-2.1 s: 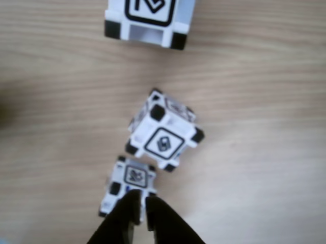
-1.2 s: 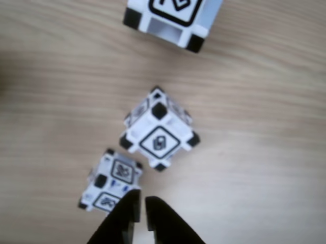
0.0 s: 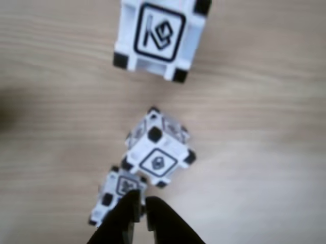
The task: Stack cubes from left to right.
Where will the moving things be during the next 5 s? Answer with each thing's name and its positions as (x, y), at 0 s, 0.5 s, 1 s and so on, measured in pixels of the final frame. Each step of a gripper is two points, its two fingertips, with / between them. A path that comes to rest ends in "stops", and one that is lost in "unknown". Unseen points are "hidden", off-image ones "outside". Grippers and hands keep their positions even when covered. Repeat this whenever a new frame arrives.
white cube with diamond symbol: (162, 34) (160, 98) (149, 110) (136, 115) (160, 128) (202, 146) (243, 164) (260, 179) (276, 194) (264, 196) (222, 182)
white cube with paperclip symbol: (157, 147) (144, 185) (131, 203) (136, 207) (162, 217) (191, 231) (219, 243) hidden hidden hidden hidden
black gripper: (139, 191)/(148, 198) (139, 191)/(148, 198) (139, 191)/(201, 194) (139, 191)/(290, 211) (139, 191)/(325, 228) (139, 191)/(325, 236) (139, 191)/(325, 243) (139, 191)/(325, 243) (139, 191)/(325, 243) (139, 191)/(315, 231) (139, 191)/(293, 204)

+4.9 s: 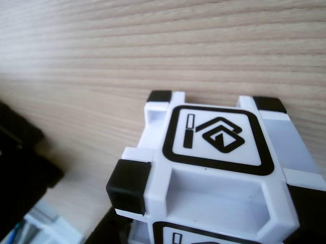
white cube with diamond symbol: (222, 182) (222, 181) (222, 180) (222, 180) (222, 180) (222, 180) (222, 180) (222, 180) (223, 181) (228, 183) (223, 194)
white cube with paperclip symbol: hidden hidden hidden hidden (190, 113) (167, 54) (154, 8) (154, 0) (159, 0) (175, 0) (177, 13)
black gripper: (139, 191)/(293, 204) (139, 191)/(291, 204) (139, 191)/(290, 203) (139, 191)/(290, 203) (139, 191)/(290, 203) (139, 191)/(290, 203) (139, 191)/(290, 203) (139, 191)/(290, 203) (139, 191)/(297, 207) (139, 191)/(325, 226) (139, 191)/(325, 234)

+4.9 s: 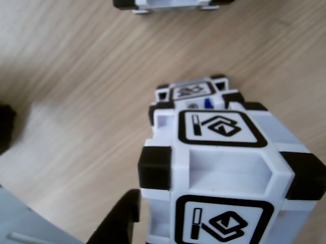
white cube with diamond symbol: (227, 187) (207, 224) (206, 243) hidden hidden hidden hidden hidden hidden hidden hidden
white cube with paperclip symbol: (174, 0) (189, 63) (217, 121) (221, 161) (235, 189) (254, 202) (252, 188) (223, 191) (211, 189) (208, 187) (207, 186)
black gripper: (139, 191)/(325, 234) (139, 191)/(325, 234) (139, 191)/(325, 234) (139, 191)/(325, 234) (139, 191)/(325, 234) (139, 191)/(325, 234) (139, 191)/(325, 232) (139, 191)/(302, 211) (139, 191)/(275, 200) (139, 191)/(263, 197) (139, 191)/(262, 196)

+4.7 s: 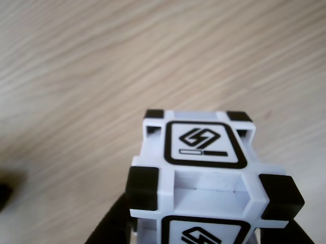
white cube with diamond symbol: hidden hidden hidden hidden hidden hidden hidden (181, 138) (180, 122) (180, 117) (180, 131)
white cube with paperclip symbol: (207, 186) (207, 186) (208, 186) (208, 186) (208, 186) (208, 186) (208, 186) (208, 186) (208, 186) (209, 176) (208, 180)
black gripper: (139, 191)/(262, 196) (139, 191)/(262, 196) (139, 191)/(263, 197) (139, 191)/(263, 197) (139, 191)/(263, 197) (139, 191)/(263, 197) (139, 191)/(263, 197) (139, 191)/(263, 197) (139, 191)/(263, 197) (139, 191)/(288, 207) (139, 191)/(325, 224)

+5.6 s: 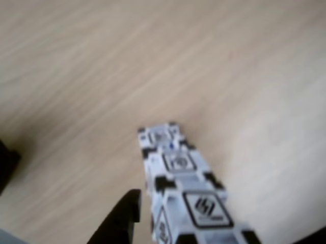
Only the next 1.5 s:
white cube with diamond symbol: (182, 175) (188, 195) (195, 215) (199, 227)
white cube with paperclip symbol: (198, 234) (205, 238) (212, 242) (216, 243)
black gripper: (139, 191)/(325, 229) (139, 191)/(257, 217) (139, 191)/(188, 205) (139, 191)/(147, 198)

